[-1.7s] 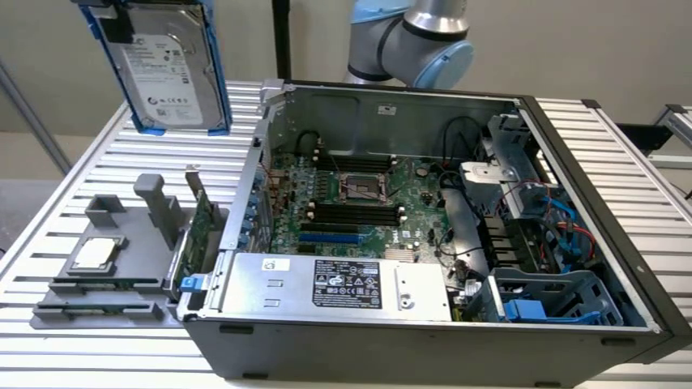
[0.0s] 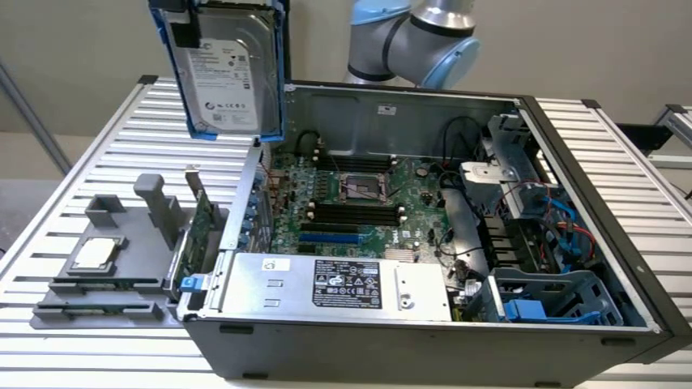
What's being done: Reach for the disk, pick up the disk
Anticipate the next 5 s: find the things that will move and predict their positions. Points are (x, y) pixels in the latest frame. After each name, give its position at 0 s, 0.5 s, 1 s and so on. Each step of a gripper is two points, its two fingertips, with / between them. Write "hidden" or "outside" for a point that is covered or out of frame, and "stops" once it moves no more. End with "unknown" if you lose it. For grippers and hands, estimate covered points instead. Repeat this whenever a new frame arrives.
hard disk in blue caddy: (226, 72) (248, 77) (270, 82) (293, 87) (316, 92) (337, 99) (361, 105) (386, 110) (410, 116) (434, 121) (460, 128)
black robot gripper: (188, 46)/(191, 37) (211, 52)/(214, 42) (234, 58)/(236, 48) (256, 64)/(258, 53) (279, 69)/(280, 58) (304, 75)/(304, 64) (329, 81)/(329, 70) (354, 88)/(354, 76) (380, 94)/(379, 82) (407, 100)/(405, 88) (434, 106)/(432, 94)

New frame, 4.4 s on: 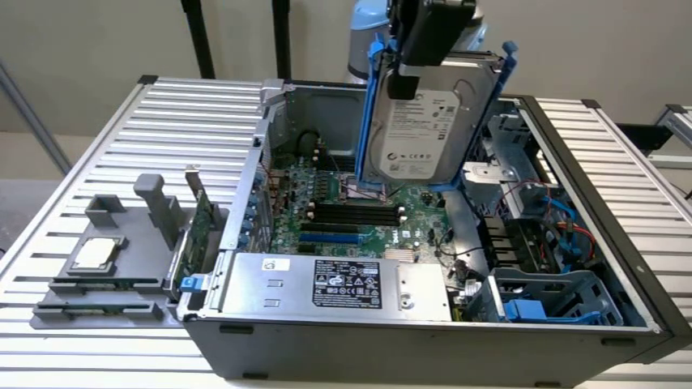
hard disk in blue caddy: (429, 120) (454, 127) (480, 133) (505, 140) (530, 145) (556, 149) (586, 149) (605, 153) (609, 161) (613, 170) (618, 179)
black robot gripper: (401, 98)/(400, 86) (428, 105)/(426, 93) (456, 112)/(453, 99) (483, 118)/(479, 105) (510, 125)/(505, 112) (535, 131)/(530, 118) (572, 129)/(566, 116) (596, 132)/(590, 119) (603, 141)/(597, 127) (610, 149)/(604, 136) (617, 158)/(611, 144)

